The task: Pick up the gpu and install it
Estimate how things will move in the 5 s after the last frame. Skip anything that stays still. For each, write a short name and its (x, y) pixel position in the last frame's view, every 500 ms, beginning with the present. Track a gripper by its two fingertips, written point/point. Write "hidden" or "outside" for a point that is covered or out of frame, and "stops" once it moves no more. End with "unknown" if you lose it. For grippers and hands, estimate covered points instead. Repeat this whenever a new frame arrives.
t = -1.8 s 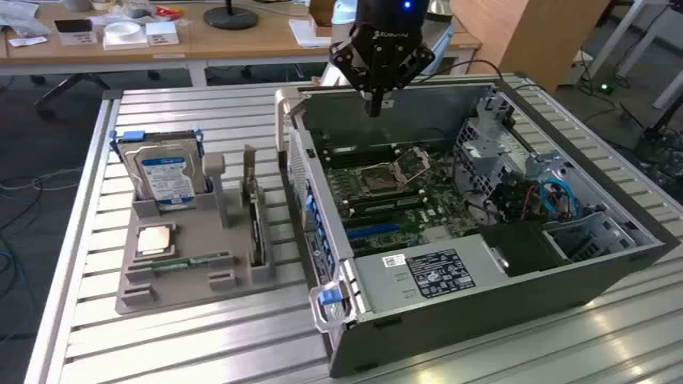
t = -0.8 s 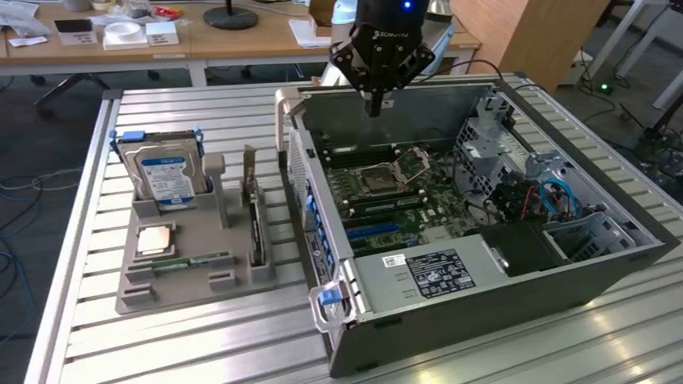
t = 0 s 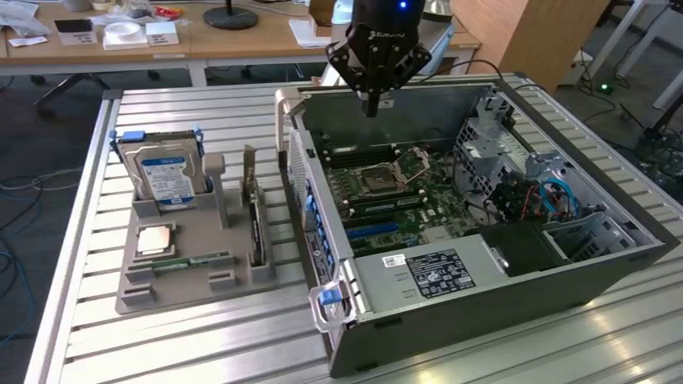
gripper: (367, 114)/(367, 114) (358, 114)/(358, 114) (349, 115)/(349, 115) (339, 116)/(339, 117) (328, 118)/(328, 118) (319, 119)/(318, 119) (312, 119)/(311, 119) (305, 120)/(304, 120) (296, 121)/(295, 121) (286, 122)/(286, 122) (277, 123)/(277, 123)

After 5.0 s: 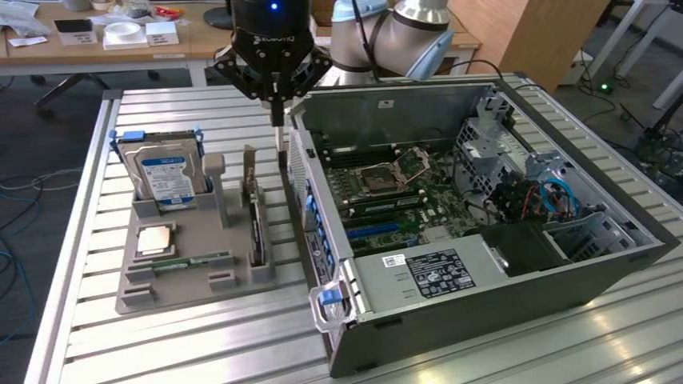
gripper: (277, 123)/(277, 123) (269, 124)/(268, 124) (267, 124)/(266, 124) (262, 125)/(261, 125) (253, 126)/(253, 126) (247, 127)/(246, 127) (246, 127)/(245, 127) (246, 128)/(245, 128) (246, 131)/(246, 131) (247, 135)/(246, 135) (247, 138)/(246, 138)

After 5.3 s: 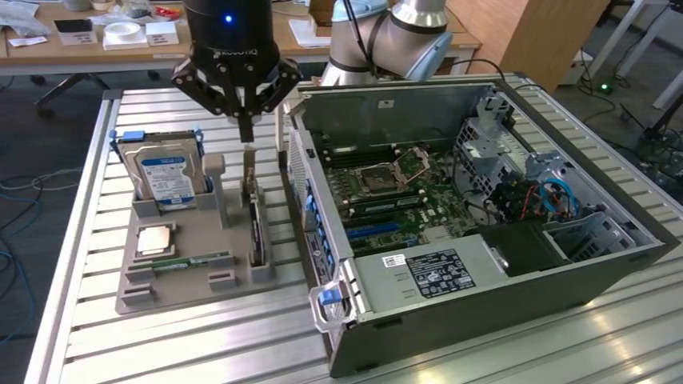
gripper: (247, 140)/(246, 140) (247, 142)/(247, 142) (247, 145)/(247, 145) (243, 147)/(243, 147) (239, 148)/(238, 148) (239, 148)/(238, 148) (239, 148)/(238, 148) (241, 147)/(236, 148) (249, 147)/(227, 148) (255, 146)/(221, 148) (255, 149)/(222, 151)

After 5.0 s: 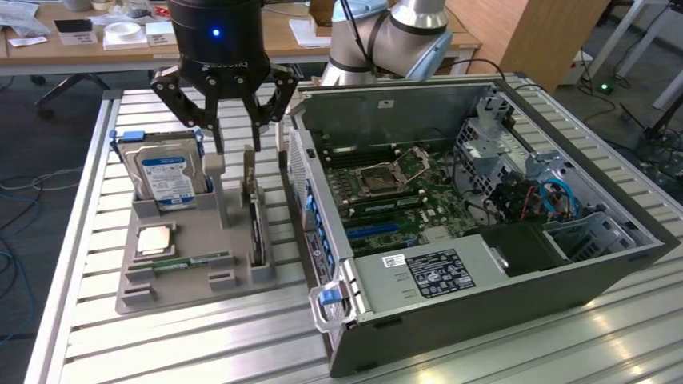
gripper: (255, 149)/(222, 151) (256, 154)/(223, 156) (256, 160)/(224, 162) (256, 162)/(224, 164) (256, 164)/(225, 166) (257, 168)/(225, 170) stops

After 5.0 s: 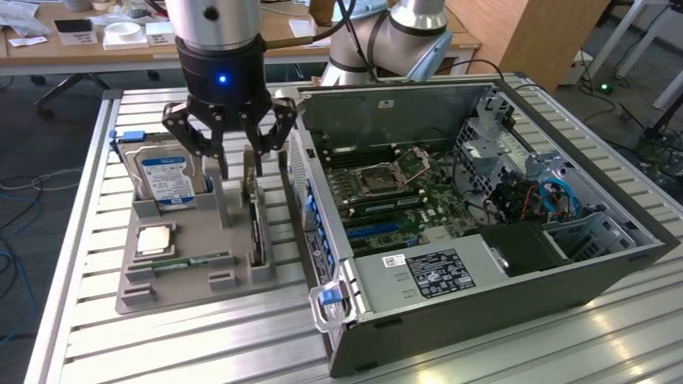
gripper: (257, 173)/(226, 176) (257, 175)/(227, 177) (258, 178)/(227, 180) (258, 178)/(227, 181) (258, 179)/(227, 182) (258, 179)/(227, 182) (258, 179)/(228, 182) (260, 180)/(229, 183) (261, 183)/(231, 185) (262, 186)/(232, 188) (262, 190)/(233, 192)

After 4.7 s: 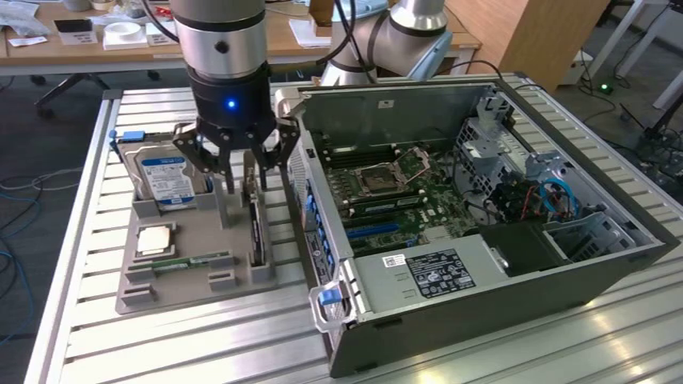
gripper: (262, 187)/(232, 190) (262, 192)/(233, 194) (263, 196)/(234, 199) (263, 200)/(234, 203) (263, 201)/(234, 204) (263, 201)/(235, 204) (263, 204)/(235, 206) stops

